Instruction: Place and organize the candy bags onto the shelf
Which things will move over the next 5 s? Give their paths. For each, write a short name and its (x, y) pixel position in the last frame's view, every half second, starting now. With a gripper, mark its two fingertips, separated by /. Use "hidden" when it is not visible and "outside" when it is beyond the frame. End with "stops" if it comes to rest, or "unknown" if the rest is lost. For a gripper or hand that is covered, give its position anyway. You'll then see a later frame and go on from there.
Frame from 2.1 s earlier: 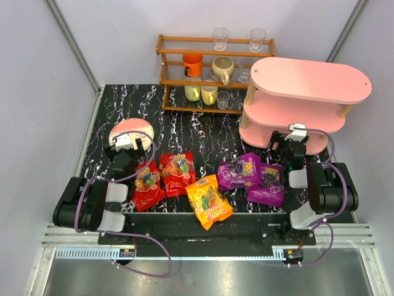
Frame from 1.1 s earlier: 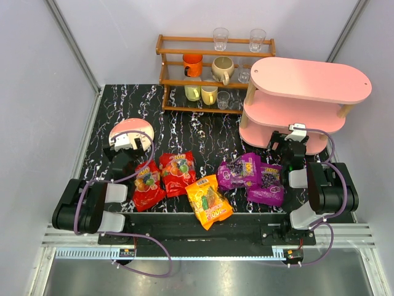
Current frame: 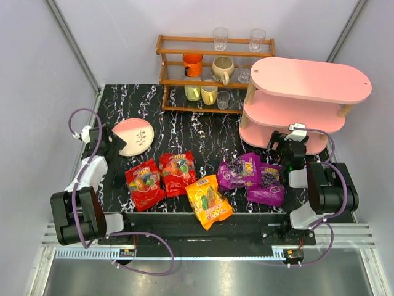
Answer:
pink and cream plate: (132, 137) (132, 137) (133, 136) (136, 131) (138, 123) (132, 111) (132, 108) stops
robot's left gripper: (106, 160)/(120, 145) (114, 165)/(126, 150) (119, 157)/(123, 152) (120, 146)/(122, 143) (118, 133)/(118, 132) (116, 124)/(116, 124) (117, 120)/(117, 120) (114, 124)/(119, 116) (112, 127)/(118, 117) (121, 150)/(131, 138) (120, 150)/(135, 137)
robot's right gripper: (273, 135)/(292, 138) (273, 135)/(292, 138) (273, 135)/(292, 138) (273, 135)/(292, 138) (273, 135)/(292, 138) (273, 135)/(292, 138) (273, 135)/(292, 138) (273, 135)/(292, 138) (273, 135)/(292, 138) (273, 135)/(292, 138) (276, 128)/(297, 132)

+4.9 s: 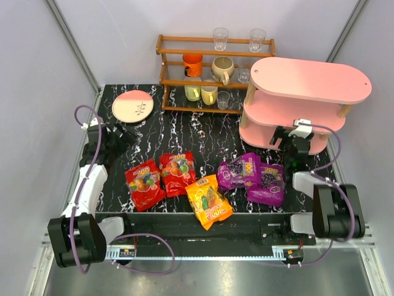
red candy bag: (178, 173) (178, 173) (178, 173) (178, 173) (180, 172) (183, 166) (206, 126) (245, 74) (269, 63) (280, 64) (284, 65)
robot's left gripper: (121, 150)/(135, 137) (119, 154)/(135, 141) (116, 157)/(132, 145) (118, 159)/(134, 147) (119, 159)/(135, 146) stops
robot's right gripper: (276, 132)/(296, 135) (272, 133)/(291, 139) (214, 141)/(233, 139) (186, 164)/(201, 159) (187, 170)/(187, 170) (189, 161)/(189, 161) (200, 128)/(200, 128) (251, 70)/(251, 70) (287, 53)/(287, 53) (291, 57)/(291, 57) (295, 53)/(312, 56)

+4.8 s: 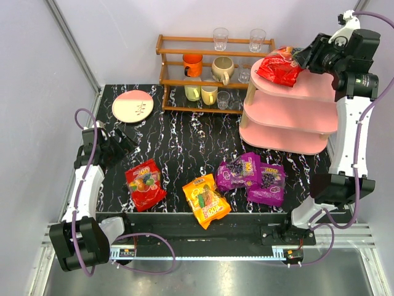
red candy bag: (284, 65) (284, 65) (284, 65) (286, 73) (289, 75) (296, 73) stops
robot's right gripper: (295, 56)/(304, 58) (313, 44)/(317, 46) (286, 34)/(286, 34) (291, 55)/(291, 55) (287, 52)/(289, 52) (284, 53)/(288, 52) (281, 49)/(285, 48) (275, 27)/(294, 22) (172, 144)/(187, 131) (152, 188)/(166, 177) (147, 185)/(162, 178)

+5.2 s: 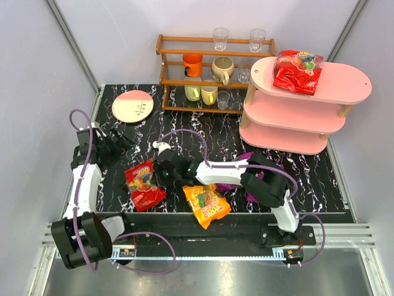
red candy bag: (145, 185) (178, 136) (265, 46) (343, 33) (337, 36) (344, 44) (354, 58) (342, 70) stops
robot's right gripper: (153, 182)/(156, 181) (181, 144)/(181, 144) (268, 26)/(268, 26) (361, 16)/(361, 16) (331, 18)/(331, 18) (361, 28)/(361, 28) (364, 47)/(364, 47) (356, 60)/(356, 60) (355, 59)/(355, 59) (358, 47)/(369, 60) (344, 41)/(345, 42)

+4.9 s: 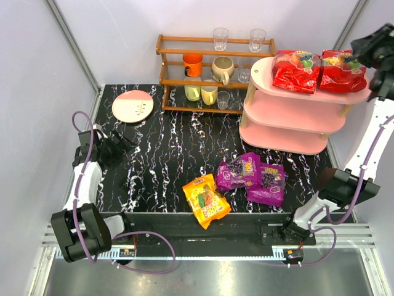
purple candy bag: (239, 172) (239, 172) (239, 172) (239, 172) (239, 172) (239, 172) (238, 170) (247, 165) (245, 167) (222, 163) (213, 162)
robot's right gripper: (353, 42)/(358, 45) (337, 55)/(337, 55) (346, 36)/(346, 36) (265, 65)/(265, 65) (231, 171)/(239, 171) (240, 172)/(254, 181) (243, 179)/(246, 181) (247, 157)/(247, 157) (246, 156)/(246, 156) (213, 160)/(214, 159) (207, 141)/(228, 136)

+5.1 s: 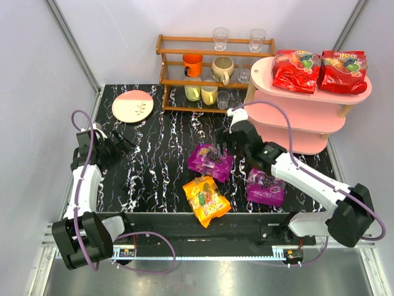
purple candy bag: (211, 162) (211, 162) (210, 157) (205, 151) (202, 151) (210, 151) (226, 150) (258, 140) (269, 125) (276, 117) (282, 115)
robot's right gripper: (216, 146)/(235, 141) (206, 166)/(219, 153) (205, 157)/(210, 153) (186, 153)/(201, 149) (208, 148)/(225, 146) (210, 150)/(213, 150) (229, 152)/(229, 152) (264, 141)/(264, 141) (270, 126)/(270, 126) (278, 117)/(278, 117) (286, 110)/(286, 110)

